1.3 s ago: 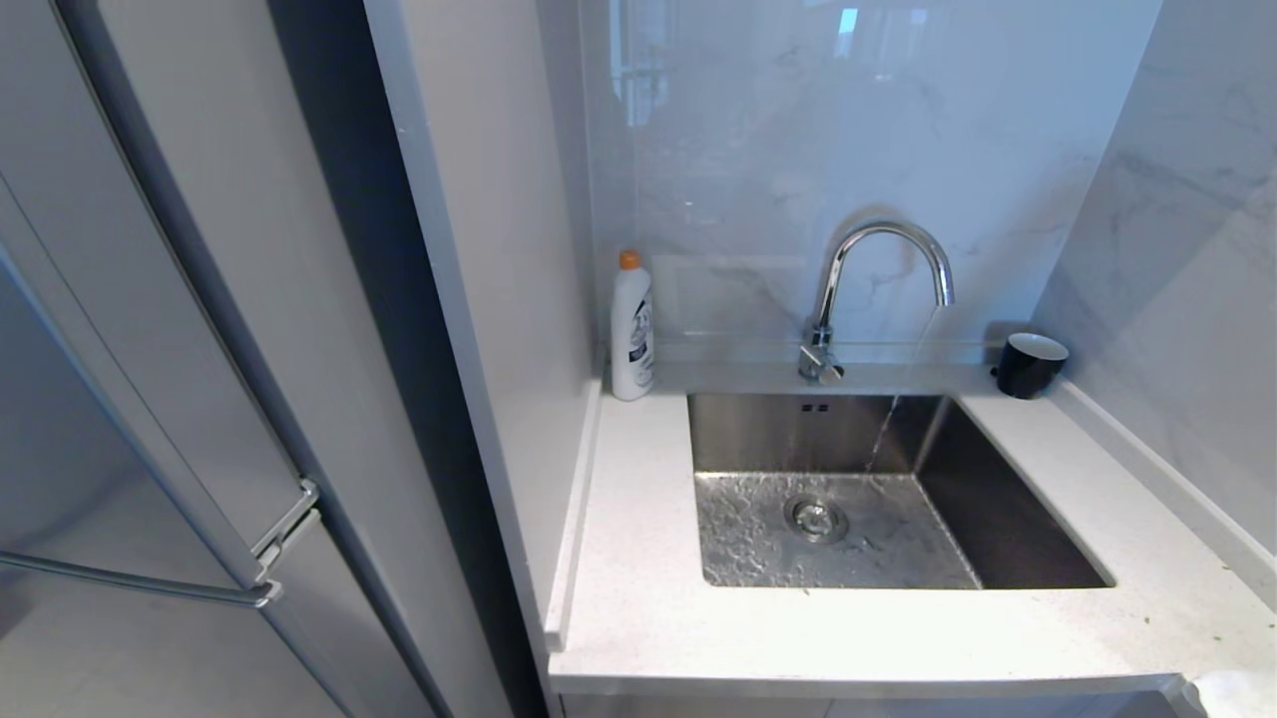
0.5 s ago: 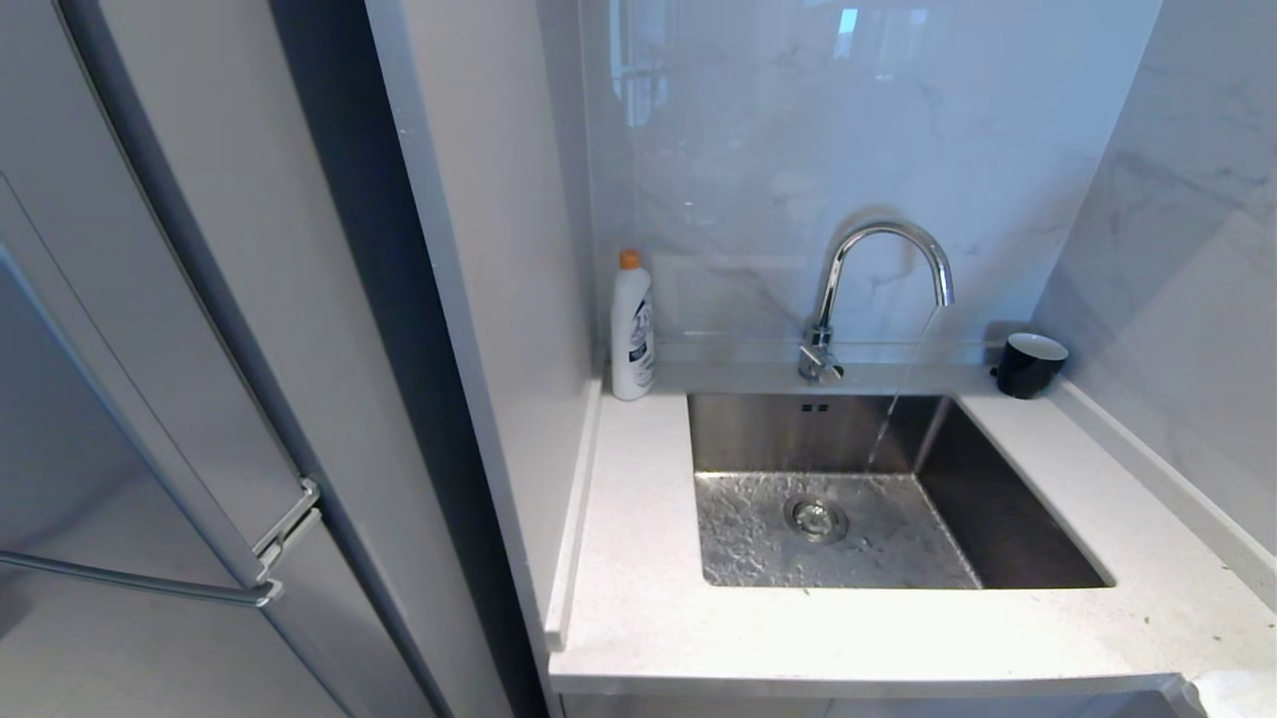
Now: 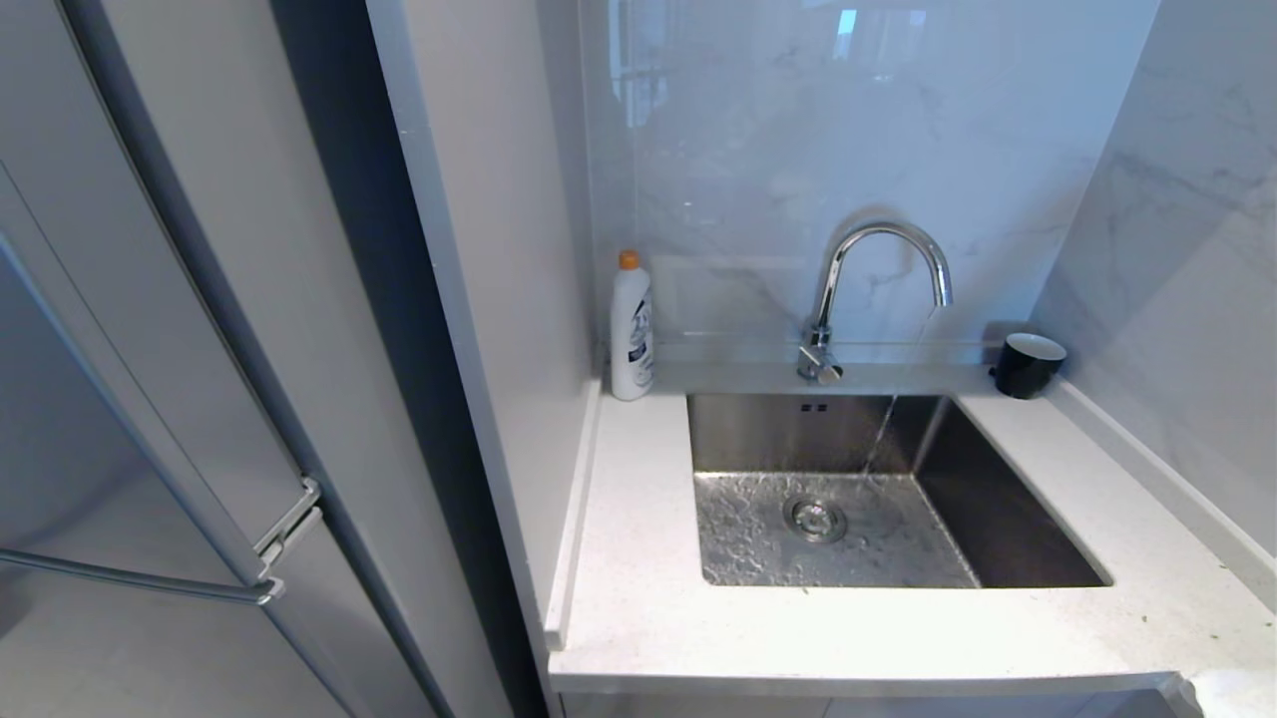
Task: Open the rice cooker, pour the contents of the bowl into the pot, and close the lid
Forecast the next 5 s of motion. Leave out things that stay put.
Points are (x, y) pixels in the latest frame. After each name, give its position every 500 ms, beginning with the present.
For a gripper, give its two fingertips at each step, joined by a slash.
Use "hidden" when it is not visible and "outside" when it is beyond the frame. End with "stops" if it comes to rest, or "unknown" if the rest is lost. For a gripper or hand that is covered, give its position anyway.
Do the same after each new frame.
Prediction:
pink bowl with rice and vegetables: hidden hidden hidden (1189, 613) (1091, 538) (993, 462) (932, 414) (926, 408) (923, 403) (929, 402) (934, 401)
robot's right gripper: outside outside outside (1232, 649)/(1235, 652) (1098, 550)/(1101, 552) (1004, 487)/(1006, 489) (974, 462)/(976, 463) (966, 456)/(968, 457) (964, 452)/(966, 453) (978, 450)/(980, 451) (977, 450)/(978, 451)

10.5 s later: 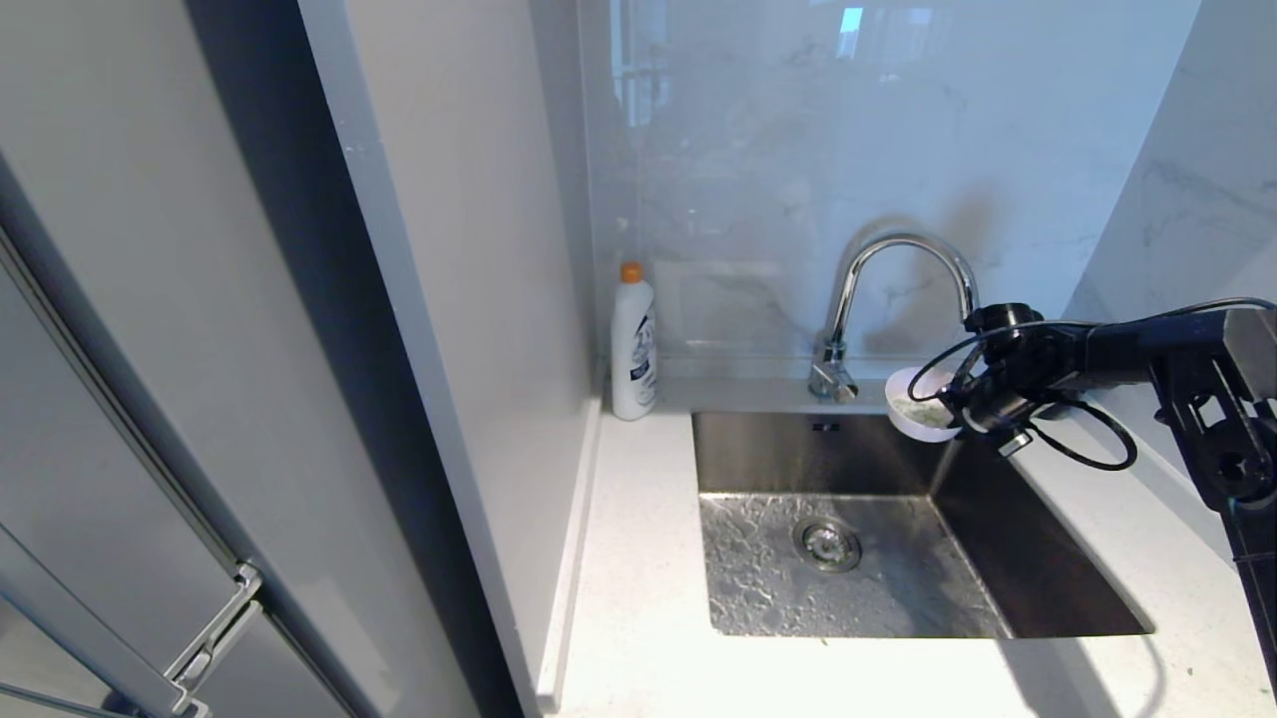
pink bowl with rice and vegetables: (926, 405) (915, 452) (924, 406) stops
robot's right gripper: (964, 456)/(965, 458) (951, 513)/(952, 515) (965, 450)/(966, 451) stops

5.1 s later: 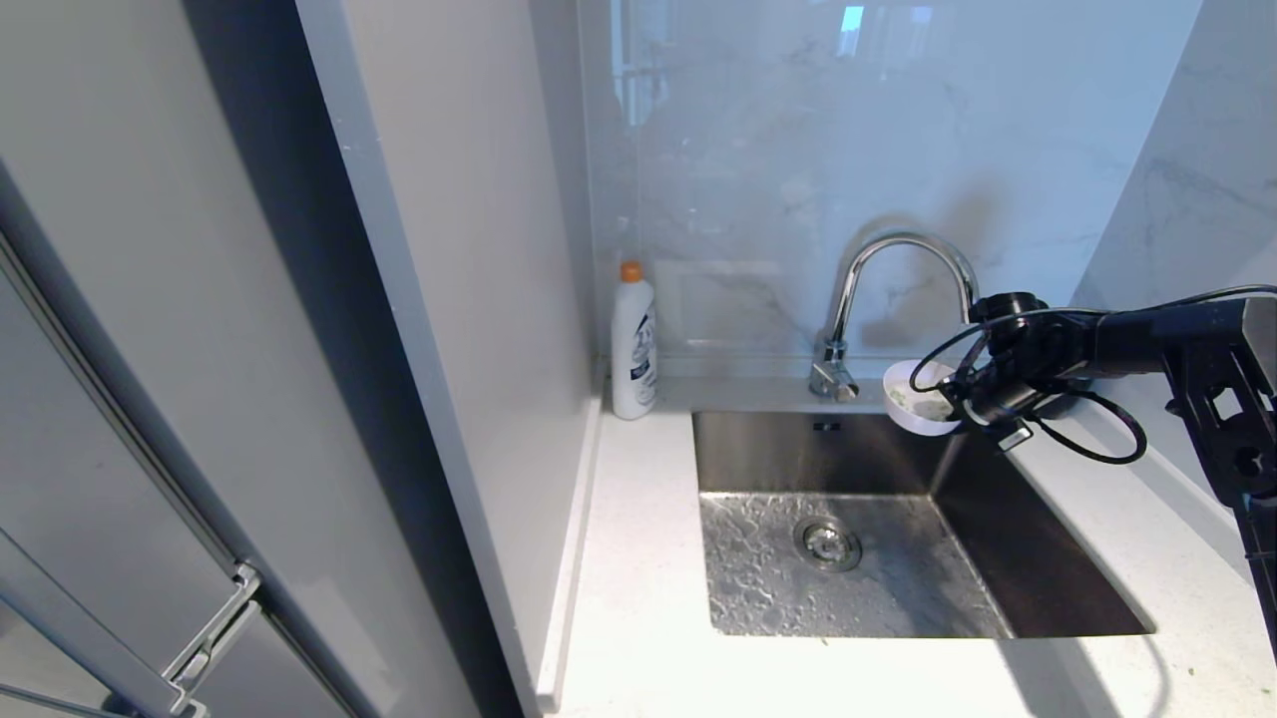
pink bowl with rice and vegetables: (924, 397) (924, 397) (924, 397) (924, 401) (929, 427) (956, 453) (1055, 492) (1151, 539) (1246, 588) (1264, 620) (1270, 649)
robot's right gripper: (965, 448)/(966, 450) (965, 448)/(966, 450) (964, 448)/(966, 450) (964, 450)/(966, 452) (969, 478)/(970, 480) (997, 508)/(998, 510) (1099, 555)/(1101, 557) (1209, 608)/(1212, 611) outside outside outside

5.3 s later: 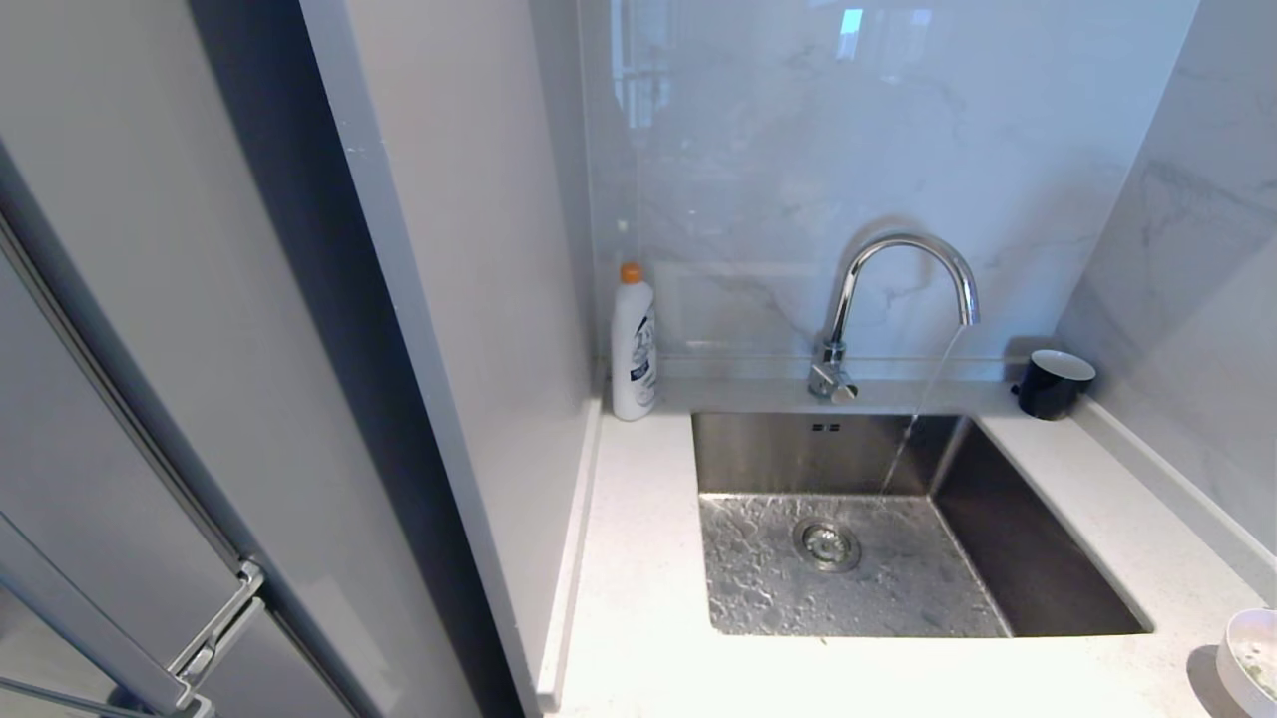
robot's right gripper: outside outside outside (1237, 558)/outside (1042, 453)/(1117, 528) (911, 443)/(914, 445) (813, 432)/(815, 433) (805, 421)/(806, 421) (826, 402)/(827, 402) (827, 398)/(828, 398) (836, 392)/(837, 392)

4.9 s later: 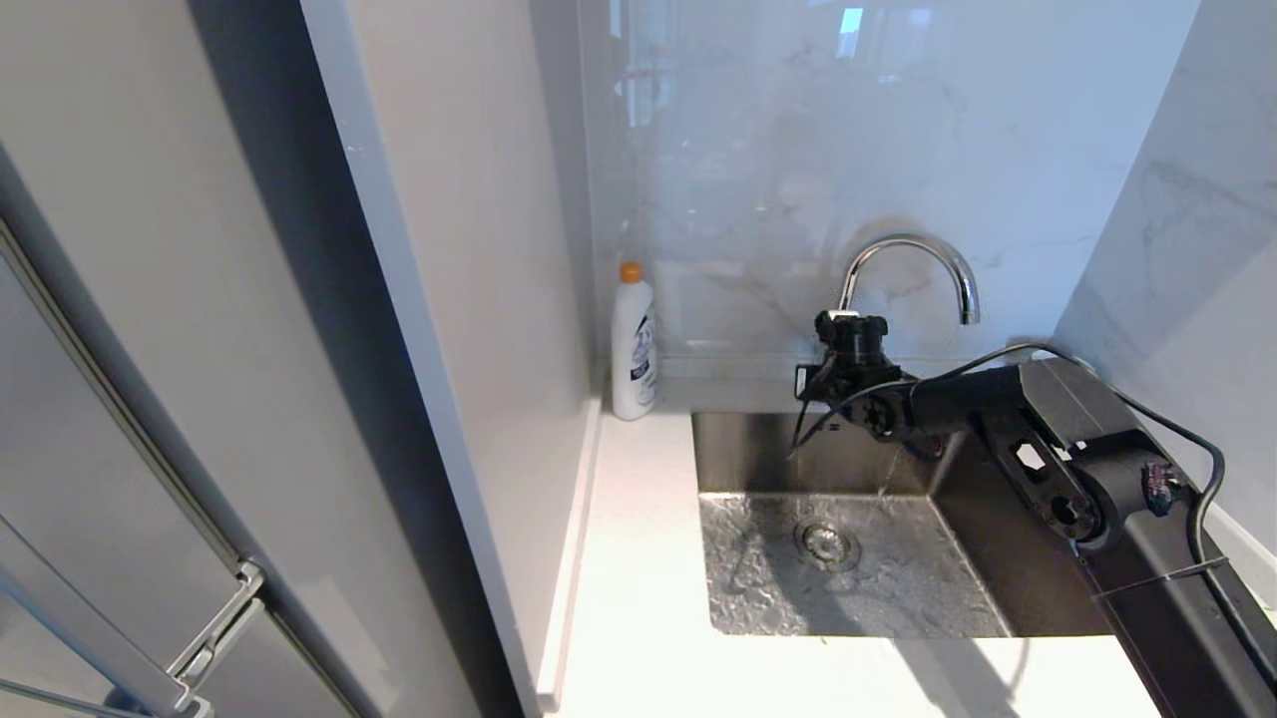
robot's right gripper: (836, 395)/(837, 395) (835, 382)/(837, 382) (832, 386)/(834, 386) (836, 388)/(837, 388) (833, 387)/(835, 387) (838, 380)/(839, 380) (855, 336)/(856, 337) (877, 267)/(878, 268) (918, 233)/(920, 233) (1049, 290)/(1051, 290) outside

